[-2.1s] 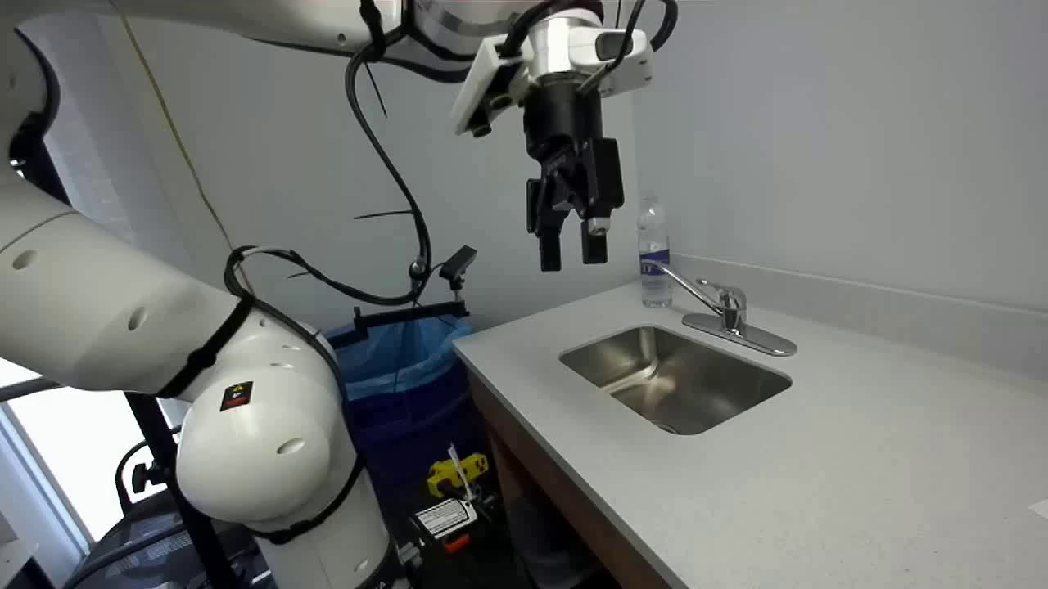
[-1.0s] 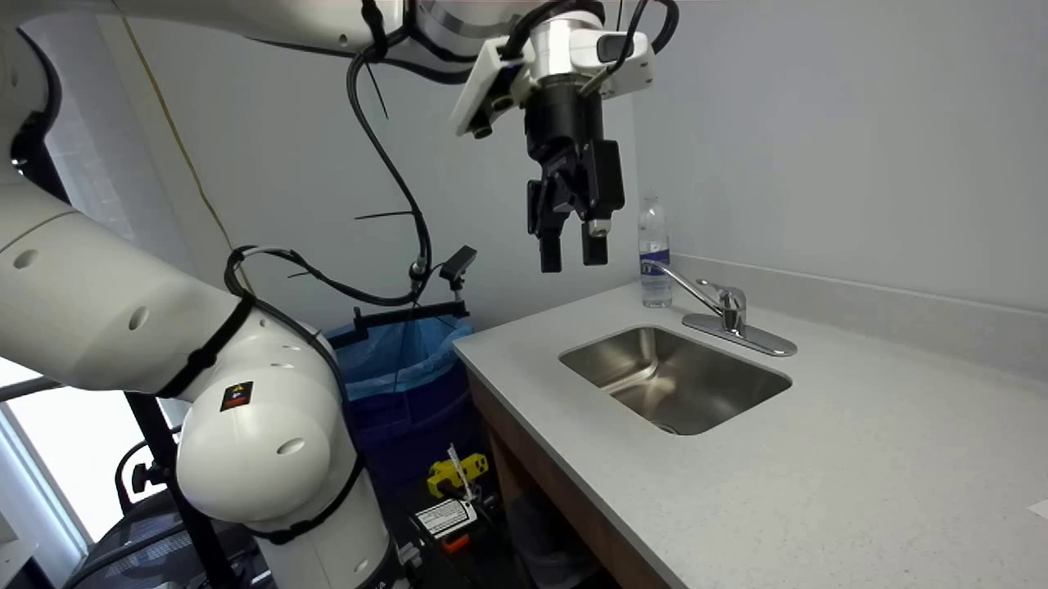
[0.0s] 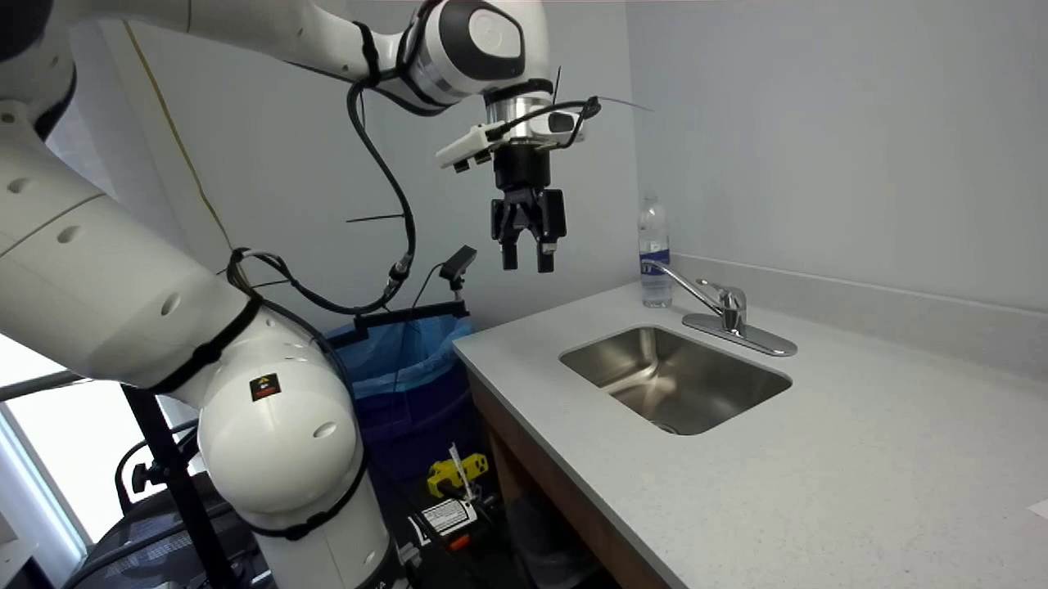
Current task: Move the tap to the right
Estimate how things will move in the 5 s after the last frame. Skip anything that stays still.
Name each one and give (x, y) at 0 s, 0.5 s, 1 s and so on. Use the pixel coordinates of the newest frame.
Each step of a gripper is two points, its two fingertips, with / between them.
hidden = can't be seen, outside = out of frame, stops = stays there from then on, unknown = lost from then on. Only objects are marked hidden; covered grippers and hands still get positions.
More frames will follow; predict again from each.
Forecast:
gripper: (547, 271)/(514, 269) (555, 274)/(522, 271) (555, 274)/(523, 272) (554, 276)/(530, 273) (566, 273)/(544, 269) (569, 272)/(546, 268) (611, 268)/(575, 263) (642, 258)/(602, 253) (642, 258)/(602, 253) (661, 251)/(621, 246) (693, 243)/(653, 238)

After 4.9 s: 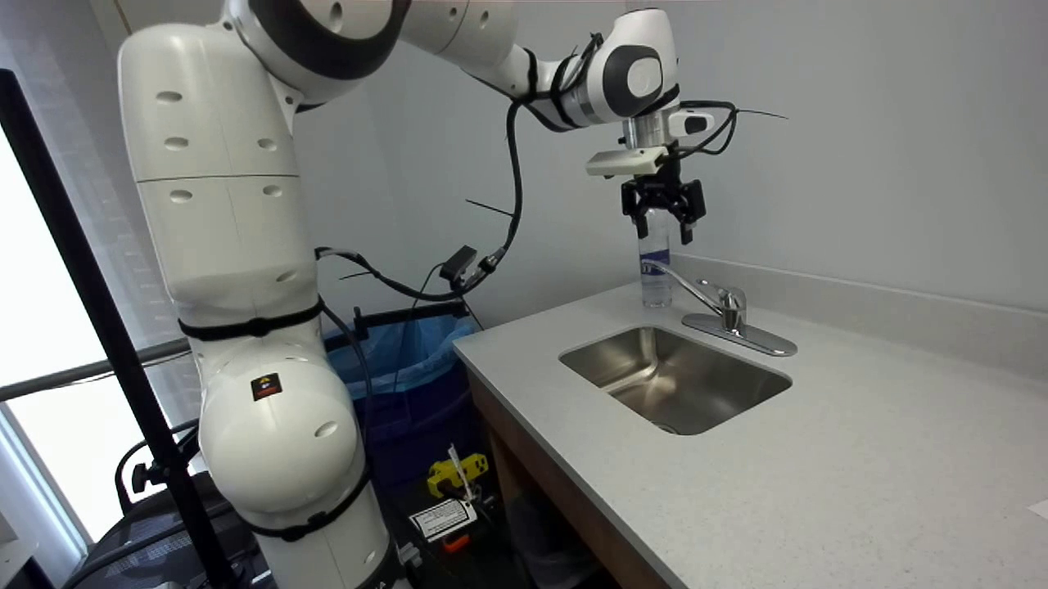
gripper: (687, 242)/(646, 238) (698, 247)/(659, 244) (697, 244)/(659, 241) (698, 250)/(660, 247) (705, 254)/(667, 252) (701, 254)/(665, 252) (698, 269)/(663, 265) (678, 272)/(643, 266) (672, 273)/(637, 268) (666, 280)/(630, 273) (664, 286)/(628, 279)

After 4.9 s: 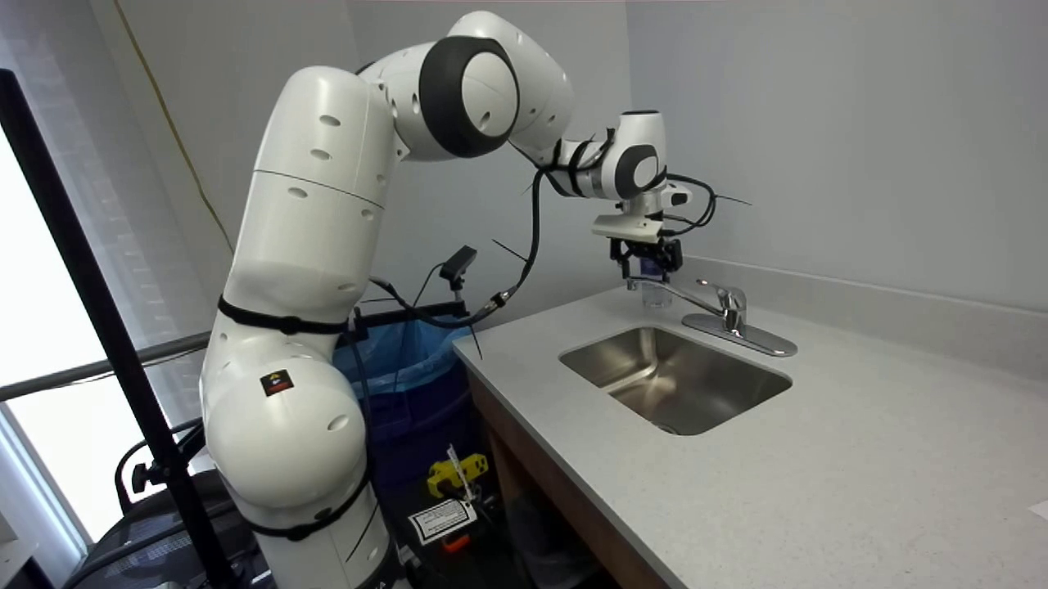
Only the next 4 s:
gripper: (664, 285)/(628, 277) (662, 292)/(625, 283) (656, 294)/(619, 285) (657, 298)/(620, 289) (656, 300)/(618, 290) (659, 272)/(620, 265) (668, 233)/(629, 229) (692, 231)/(654, 228) (689, 234)/(653, 230)

